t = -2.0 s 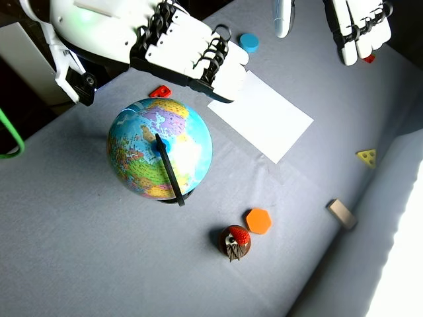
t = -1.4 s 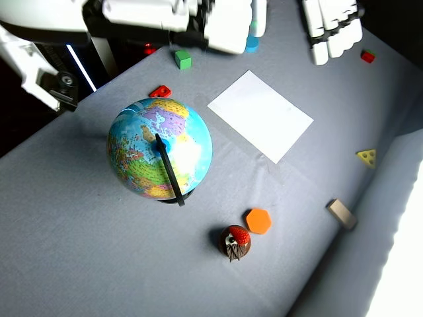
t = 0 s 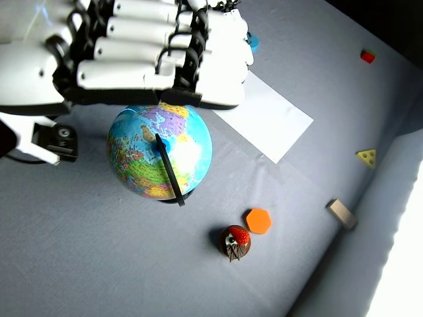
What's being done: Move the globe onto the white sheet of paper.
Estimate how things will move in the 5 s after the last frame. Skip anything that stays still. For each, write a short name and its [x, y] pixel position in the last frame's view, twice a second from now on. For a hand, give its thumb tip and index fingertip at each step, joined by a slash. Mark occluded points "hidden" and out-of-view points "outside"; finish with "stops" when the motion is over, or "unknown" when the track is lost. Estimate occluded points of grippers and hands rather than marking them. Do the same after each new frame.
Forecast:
left white robot hand: [165, 5]/[243, 28] [150, 32]/[233, 73] [135, 77]/[213, 144] [114, 178]/[174, 281] [98, 217]/[144, 306] [86, 200]/[136, 267] [73, 184]/[129, 228] [59, 180]/[126, 205] [55, 194]/[124, 202] [72, 191]/[135, 194] [85, 186]/[145, 192]
right white robot hand: [188, 43]/[228, 66] [172, 54]/[219, 75] [171, 66]/[221, 90] [170, 73]/[218, 98] [172, 76]/[219, 102] [173, 79]/[219, 106] [173, 82]/[219, 109] [173, 85]/[219, 111] [174, 85]/[219, 112] [175, 86]/[220, 112] [179, 88]/[224, 113]

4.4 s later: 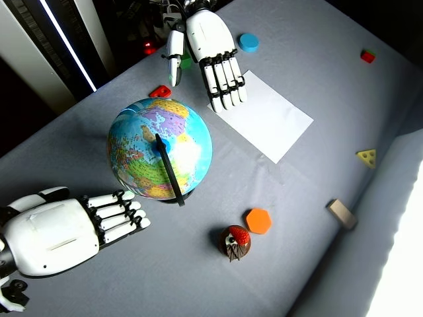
colorful globe on black stand: [159, 151] [159, 151] [162, 149] [163, 149] [181, 140] [199, 132] [213, 125] [228, 116] [250, 104] [266, 91] [275, 84]
left white robot hand: [69, 192]/[133, 194] [83, 188]/[143, 193] [90, 182]/[150, 189] [93, 176]/[153, 183] [110, 169]/[168, 175] [127, 161]/[184, 168] [139, 153]/[195, 162] [154, 142]/[208, 153] [173, 131]/[223, 138] [192, 120]/[240, 124] [203, 114]/[248, 118]
right white robot hand: [174, 86]/[219, 112] [178, 88]/[223, 113] [181, 87]/[227, 112] [182, 87]/[228, 110] [182, 85]/[226, 109] [186, 84]/[230, 106] [189, 82]/[234, 103] [191, 81]/[235, 100] [190, 78]/[235, 96] [195, 75]/[237, 93] [192, 73]/[235, 94]

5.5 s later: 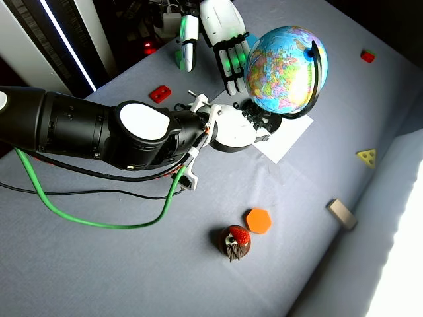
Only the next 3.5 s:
colorful globe on black stand: [284, 77] [255, 91] [255, 89] [265, 83] [272, 79] stops
left white robot hand: [213, 108]/[256, 112] [184, 121]/[233, 125] [189, 119]/[237, 124] [201, 108]/[245, 115] [208, 102]/[249, 109] [182, 92]/[228, 114] [193, 83]/[234, 136] [193, 75]/[230, 135]
right white robot hand: [189, 71]/[232, 94] [186, 71]/[231, 94] [186, 71]/[232, 94] [187, 71]/[232, 94] [187, 71]/[232, 94] [187, 71]/[231, 94] [178, 72]/[224, 97] [161, 67]/[208, 102]

